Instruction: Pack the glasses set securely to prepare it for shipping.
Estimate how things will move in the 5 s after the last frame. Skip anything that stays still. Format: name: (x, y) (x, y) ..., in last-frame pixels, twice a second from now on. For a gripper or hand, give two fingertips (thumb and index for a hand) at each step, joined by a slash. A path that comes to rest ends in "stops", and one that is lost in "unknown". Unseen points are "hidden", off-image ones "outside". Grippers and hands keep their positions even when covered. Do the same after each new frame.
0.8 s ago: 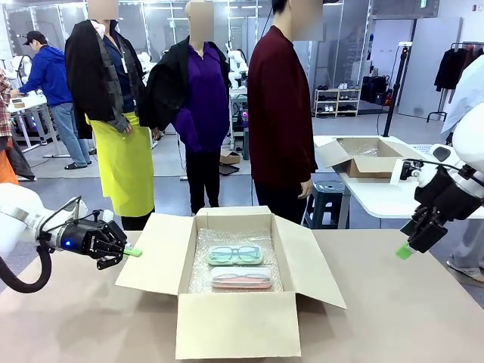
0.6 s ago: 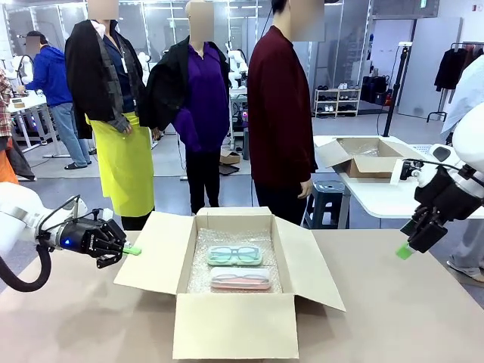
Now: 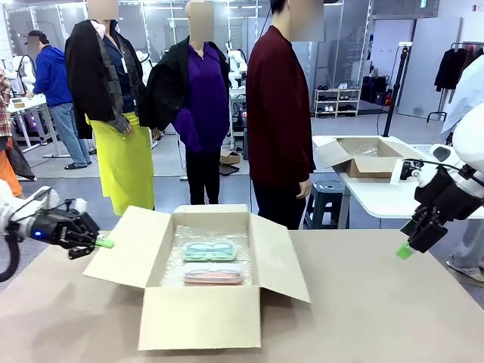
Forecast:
cardboard box with glasses cases: (203, 274) (163, 274) (124, 275) (106, 280) stops
cardboard box with only bubble wrap: (368, 157) (368, 157) (368, 157) (368, 157) (368, 157) (368, 157) (366, 157) (361, 160) (352, 161) (301, 192) (251, 251)
hand on the left: (307, 194)/(298, 198) (308, 195)/(299, 198) (310, 195)/(300, 199) (311, 196)/(301, 199) (311, 196)/(301, 200) (314, 183)/(309, 188) (321, 161)/(322, 167) (321, 150)/(321, 157) (302, 146)/(307, 156) (232, 152)/(230, 160) (187, 185)/(175, 189)
hand on the right: outside outside outside outside outside outside (339, 130)/(343, 134) (356, 141)/(361, 144) (343, 140)/(349, 139) (310, 166)/(316, 166) (277, 205)/(285, 206)
robot's left gripper: (115, 248)/(115, 248) (61, 250)/(60, 251) (24, 247)/(24, 247) (8, 249)/(8, 250) (8, 248)/(7, 249) (8, 248)/(8, 249) (6, 236)/outside outside outside outside outside

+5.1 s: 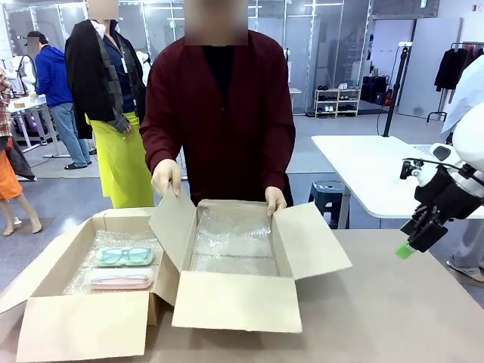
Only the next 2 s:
hand on the left: (178, 192)/(164, 195) (172, 207)/(151, 209) outside outside outside
hand on the right: (270, 213)/(278, 214) (287, 211)/(291, 215) (288, 209)/(291, 213) (288, 206)/(291, 211) (289, 204)/(290, 209)

